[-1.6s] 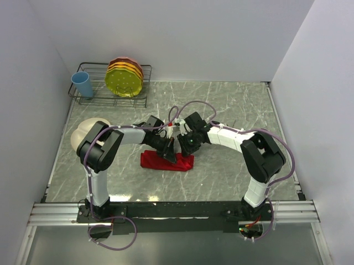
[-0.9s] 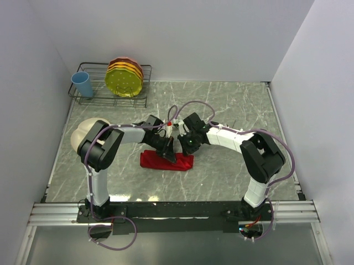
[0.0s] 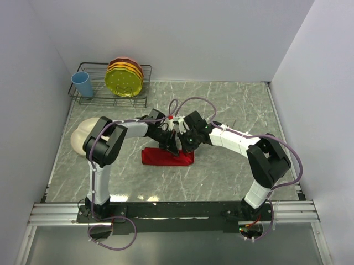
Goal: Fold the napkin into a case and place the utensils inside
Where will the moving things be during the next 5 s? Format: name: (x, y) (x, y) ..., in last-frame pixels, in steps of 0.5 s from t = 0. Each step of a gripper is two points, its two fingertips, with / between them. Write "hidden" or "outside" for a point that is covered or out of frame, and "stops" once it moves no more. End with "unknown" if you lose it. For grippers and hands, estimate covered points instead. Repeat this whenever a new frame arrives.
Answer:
red napkin: (168, 157) (169, 155) (170, 154) (170, 154) (171, 154) (171, 155) (172, 155) (172, 155) stops
robot's left gripper: (179, 155)/(179, 155) (181, 152)/(181, 152) (180, 150)/(182, 150) (173, 142)/(175, 142) (181, 153)/(182, 152) (186, 155)/(187, 154) (182, 150)/(183, 149) (180, 158)/(181, 158) (186, 157)/(187, 156) (168, 140)/(172, 140) (158, 139)/(162, 144)

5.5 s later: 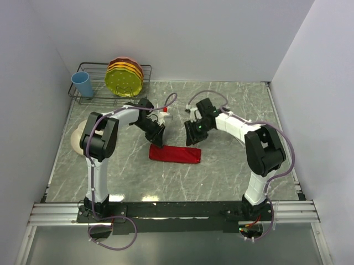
red napkin: (175, 154) (175, 154) (175, 154) (175, 154) (175, 148) (177, 136) (176, 134) (172, 142) (168, 149) (167, 152) (166, 152)
robot's left gripper: (162, 146)/(163, 148) (156, 132)/(161, 137) (142, 119)/(148, 124) (141, 121)/(148, 126) (136, 119)/(143, 123) (129, 117)/(136, 120) (123, 121)/(131, 124) (121, 129)/(128, 133) (119, 135)/(127, 139) (139, 135)/(141, 135) (150, 149)/(151, 148)
robot's right gripper: (187, 145)/(192, 143) (182, 140)/(189, 136) (179, 149)/(184, 146) (180, 151)/(183, 149) (182, 151)/(182, 151) (183, 131)/(183, 131) (181, 134)/(181, 134) (175, 142)/(175, 142) (169, 162)/(172, 153) (180, 148)/(184, 144) (181, 168)/(183, 165)

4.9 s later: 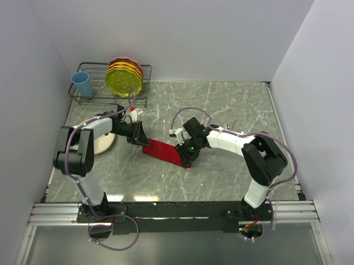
red napkin: (167, 153) (165, 150) (165, 149) (166, 149) (168, 151) (168, 151) (170, 157) (172, 167) stops
robot's left gripper: (149, 145)/(151, 145) (149, 137)/(154, 136) (137, 135)/(140, 136) (147, 145)/(151, 147) (155, 139)/(159, 141) (156, 115)/(161, 118) (166, 131)/(169, 134) (176, 140)/(180, 144) (171, 125)/(176, 130) (163, 121)/(169, 125) (157, 108)/(162, 114)
robot's right gripper: (182, 166)/(185, 163) (175, 169)/(179, 165) (179, 150)/(189, 143) (179, 164)/(188, 157) (176, 179)/(183, 171) (189, 156)/(199, 150) (213, 136)/(227, 134) (228, 133)/(237, 131) (232, 125)/(239, 125) (230, 126)/(234, 126) (230, 119)/(230, 119)

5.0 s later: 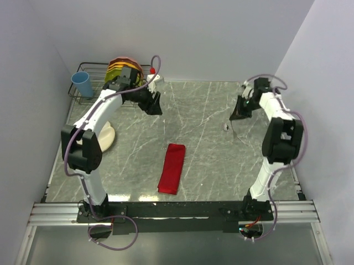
metal fork: (233, 130) (205, 140) hidden hidden hidden (173, 122) (167, 138) (167, 148) (168, 151) (170, 154) (170, 156)
robot's left gripper: (157, 108)/(162, 114) (190, 120)/(185, 133) (197, 147)/(192, 154) (196, 154)/(193, 157) (195, 157)/(195, 157) (181, 116)/(181, 116) (167, 135)/(167, 135) (167, 143)/(167, 143) (169, 145)/(169, 145) (170, 152)/(170, 152) (171, 155)/(171, 155)
robot's right gripper: (230, 119)/(230, 119) (190, 133)/(190, 133) (185, 147)/(185, 147) (186, 149)/(186, 149) (185, 148)/(187, 151) (201, 121)/(207, 126) (191, 133)/(198, 136) (180, 143)/(187, 144) (180, 146)/(184, 146) stops

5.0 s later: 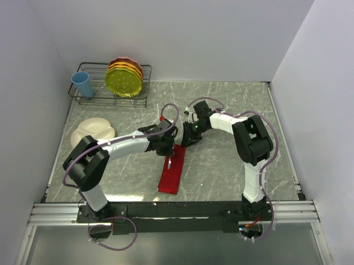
metal spoon: hidden hidden hidden hidden hidden hidden (235, 134) (235, 134) (232, 135) (217, 131) (192, 128)
robot's left gripper: (171, 155)/(171, 155) (171, 158)/(171, 158) (171, 159)/(171, 159) (170, 161)/(170, 161) (166, 163)/(169, 163) (165, 139)/(174, 139) (167, 123)/(175, 124) (162, 119)/(170, 120) (155, 117)/(163, 117) (144, 114)/(152, 113) (135, 122)/(144, 120)
robot's right gripper: (182, 146)/(184, 147) (182, 146)/(183, 146) (181, 146)/(183, 146) (180, 146)/(182, 146) (178, 146)/(182, 146) (184, 129)/(193, 127) (237, 139)/(246, 136) (234, 135)/(240, 132) (231, 135)/(233, 133) (223, 121)/(223, 121) (183, 127)/(183, 127)

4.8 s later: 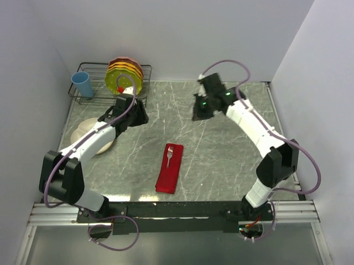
metal spoon: (197, 124) (183, 134) (179, 146) (177, 145) (176, 146) (175, 149) (176, 153) (177, 156) (176, 159) stops
robot's left gripper: (139, 120)/(148, 118) (130, 123)/(140, 120) (124, 122)/(133, 118) (123, 126)/(132, 121) (121, 128)/(130, 123) (121, 128)/(129, 123) (121, 129)/(130, 124) (122, 129)/(130, 124) (122, 128)/(130, 124) (123, 130)/(131, 125) (123, 126)/(132, 122)
robot's right gripper: (194, 119)/(194, 119) (182, 133)/(182, 133) (178, 143)/(178, 143) (178, 138)/(178, 138) (176, 139)/(176, 139) (177, 147)/(177, 147) (176, 152)/(176, 152) (177, 157)/(177, 157) (176, 161)/(176, 161) (174, 164)/(178, 164) (169, 147)/(178, 149)

